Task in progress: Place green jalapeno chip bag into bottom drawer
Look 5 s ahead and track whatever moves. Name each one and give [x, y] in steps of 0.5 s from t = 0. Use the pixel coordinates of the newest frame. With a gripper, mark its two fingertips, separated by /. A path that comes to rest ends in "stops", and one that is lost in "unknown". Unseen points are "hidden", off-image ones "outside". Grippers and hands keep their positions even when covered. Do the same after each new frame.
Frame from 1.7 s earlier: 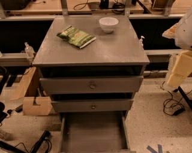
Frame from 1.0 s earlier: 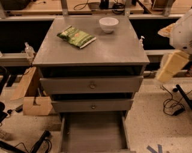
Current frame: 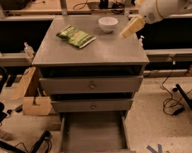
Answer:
green jalapeno chip bag: [76, 37] [76, 37] [76, 37] [76, 37] [76, 37] [76, 37] [75, 37] [75, 36] [75, 34] [81, 29] [90, 19]
robot gripper: [121, 36]/[135, 2] [115, 35]/[127, 2] [109, 33]/[120, 1] [94, 36]/[103, 8] [78, 38]/[87, 14] [76, 41]/[85, 20] [75, 44]/[82, 26] [74, 44]/[80, 30] [75, 41]/[77, 32] [81, 36]/[83, 27] [91, 25]/[93, 16]

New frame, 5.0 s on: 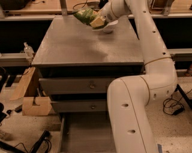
green jalapeno chip bag: [90, 19] [103, 10] [107, 7] [107, 5] [111, 3] [114, 1] hidden hidden hidden hidden hidden
robot gripper: [91, 25]/[93, 16] [103, 17]/[104, 8] [107, 14]/[108, 5] [106, 13]/[108, 4] [108, 9]/[111, 1] [111, 5]/[113, 0] outside outside outside outside outside

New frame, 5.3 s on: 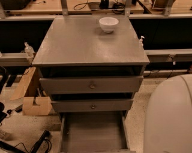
green jalapeno chip bag: hidden hidden hidden hidden hidden [186, 0] [185, 0] [175, 43] [164, 81] [153, 106] [145, 109]
robot gripper: outside outside outside outside outside outside outside [160, 56]/[164, 58] [152, 78]/[156, 81] [142, 101]/[146, 105] [135, 104]/[139, 108]

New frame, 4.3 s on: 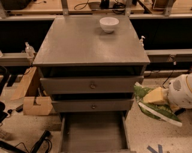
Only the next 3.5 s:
green jalapeno chip bag: [156, 105] [147, 108] [139, 111] [133, 115] [130, 125] [121, 130] [113, 134] [112, 135]
robot gripper: [144, 100]/[148, 104] [137, 103]/[141, 107] [131, 106]/[134, 110] [127, 111]/[130, 114] [125, 119]/[128, 123] [117, 125]/[119, 129] [108, 129]/[111, 132] [107, 130]/[110, 133]

